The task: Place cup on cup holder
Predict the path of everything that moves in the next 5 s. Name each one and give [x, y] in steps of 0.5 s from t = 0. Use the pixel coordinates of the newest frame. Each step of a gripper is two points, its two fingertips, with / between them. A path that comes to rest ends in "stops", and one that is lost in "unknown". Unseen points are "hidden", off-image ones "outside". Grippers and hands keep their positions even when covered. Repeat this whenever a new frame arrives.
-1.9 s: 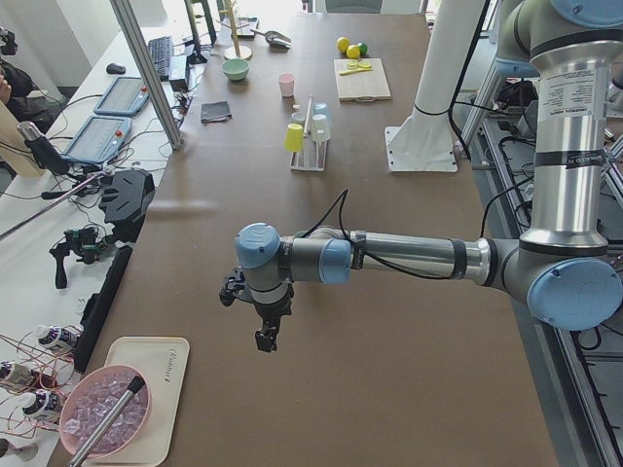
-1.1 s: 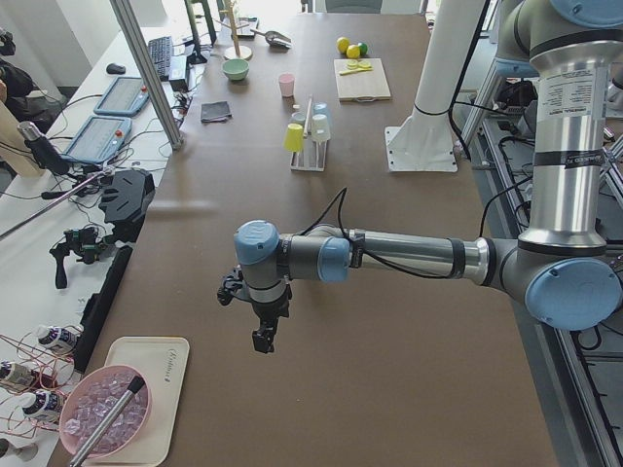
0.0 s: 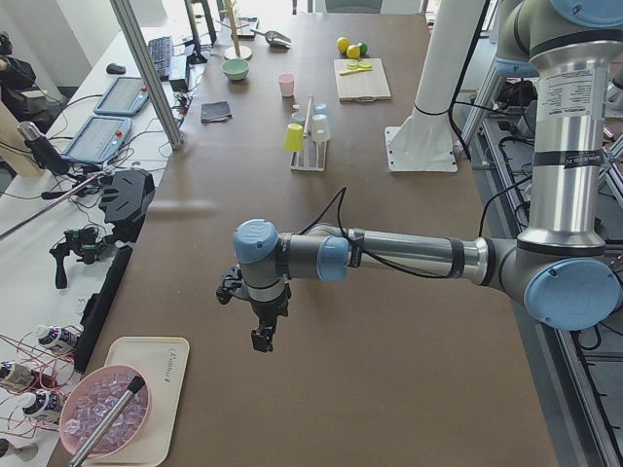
robot's left gripper: [269, 349]/[284, 317] [271, 351]/[286, 319] [272, 351]/[286, 320] [271, 349]/[285, 317] [271, 344]/[286, 313] [269, 335]/[284, 304] [248, 300]/[264, 272] [239, 263]/[255, 238] [248, 246]/[262, 224] [251, 244]/[263, 223] [263, 250]/[271, 227]
robot's right gripper: [294, 15]/[293, 8] [293, 28]/[289, 20] [291, 38]/[284, 31] [290, 48]/[279, 40] [285, 56]/[273, 48] [286, 71]/[272, 64] [287, 80]/[271, 75] [292, 88]/[275, 83] [295, 91]/[278, 88] stops

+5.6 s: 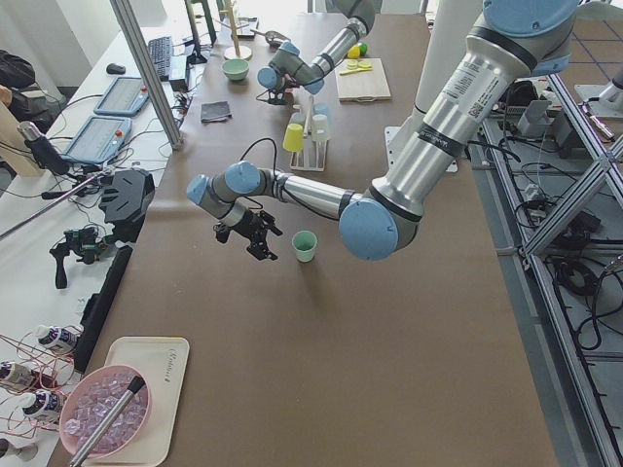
pink cup: [286, 85] [285, 67] [284, 49] [282, 45] [279, 45] [275, 45] [272, 40] [274, 45] [279, 55] [284, 66] [286, 77]
robot's left gripper: [277, 259]/[282, 236] [288, 258]/[290, 236] [297, 260]/[299, 239] [300, 263]/[303, 241] [302, 266]/[303, 244] [301, 266]/[303, 244] [302, 265]/[303, 243] [302, 263]/[304, 242] [302, 262]/[304, 241] [303, 263]/[304, 242] [306, 263]/[307, 246]
robot's right gripper: [296, 86]/[280, 85] [290, 76]/[277, 76] [290, 53]/[277, 51] [292, 48]/[279, 46] [291, 50]/[277, 47] [282, 56]/[268, 53] [278, 52]/[263, 48] [277, 52]/[263, 48] [285, 62]/[271, 60] [285, 69]/[270, 67] [287, 84]/[272, 79]

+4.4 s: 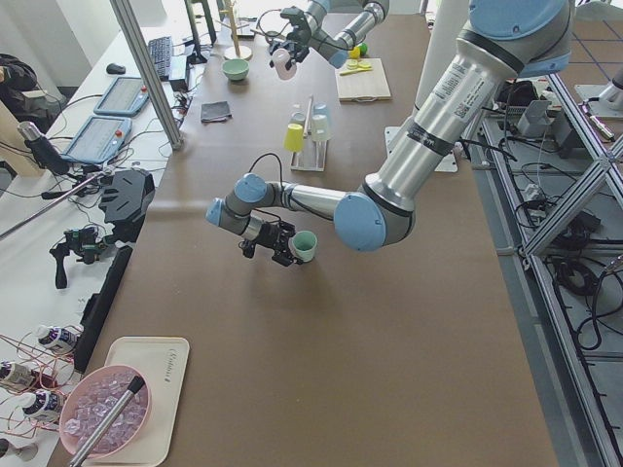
green cup: [305, 246] [301, 240] [298, 235] [295, 229] [285, 222] [276, 215] [260, 199] [243, 181] [236, 156] [237, 127] [254, 117]
pink cup: [283, 63] [285, 75] [287, 87] [289, 99] hidden hidden hidden [295, 111] hidden hidden hidden
robot's left gripper: [303, 263]/[304, 242] [304, 264]/[306, 244] [307, 261]/[308, 245] [296, 246]/[301, 229] [274, 228]/[286, 213] [260, 226]/[275, 214] [245, 219]/[258, 208] [222, 198]/[232, 186] [221, 158]/[232, 144] [221, 128]/[233, 114] [229, 115]/[244, 102]
robot's right gripper: [285, 68]/[271, 65] [286, 80]/[271, 76] [288, 99]/[273, 94] [293, 107]/[278, 102] [296, 107]/[280, 102] [297, 107]/[282, 102] [298, 107]/[283, 102] [301, 106]/[281, 100] [302, 106]/[281, 99] [297, 98]/[276, 92] [289, 81]/[269, 76]

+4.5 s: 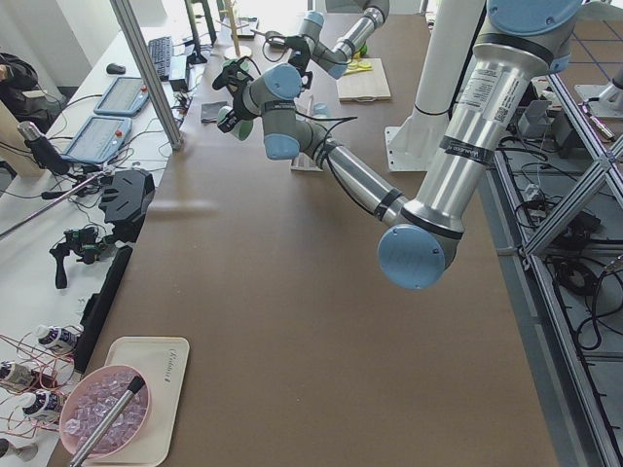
green cup: [237, 125] [256, 116] [275, 108] [301, 105] [321, 107] [325, 108] [324, 109] [320, 108] [318, 110] [317, 112] [316, 114]
robot's left gripper: [221, 127]/[233, 113] [231, 114]/[245, 102] [256, 108]/[270, 97] [293, 110]/[306, 100] [316, 112]/[327, 102] [320, 112]/[331, 103] [316, 113]/[328, 104] [311, 113]/[322, 104] [309, 114]/[320, 105] stops
robot's right gripper: [296, 97]/[275, 90] [289, 79]/[269, 75] [292, 61]/[278, 55] [302, 33]/[296, 27] [311, 16]/[314, 8] [313, 11]/[318, 3] stops

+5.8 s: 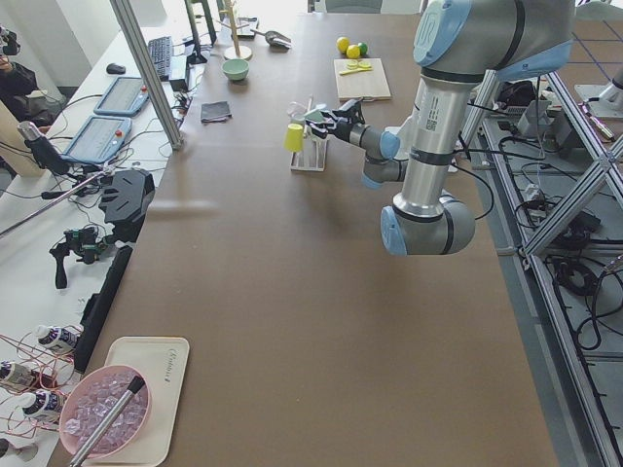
green cup: [314, 118] [317, 131] [318, 140] [318, 140] hidden hidden [318, 140] stops
robot's left gripper: [306, 121]/[317, 113] [305, 124]/[320, 112] [301, 104]/[316, 92] [273, 92]/[291, 84] [244, 118]/[264, 109] [235, 169]/[252, 157] [235, 210]/[248, 193] [232, 262]/[238, 238] [229, 296]/[232, 267] [251, 316]/[249, 285] [269, 329]/[265, 297]

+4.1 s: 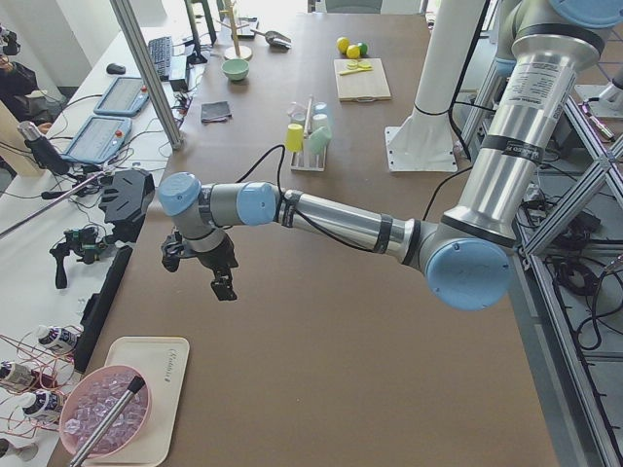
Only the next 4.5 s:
robot's left gripper: [233, 299]/[235, 269] [256, 322]/[253, 290] [277, 333]/[272, 300] [284, 349]/[281, 315] [281, 356]/[281, 321] [273, 349]/[274, 314] stops

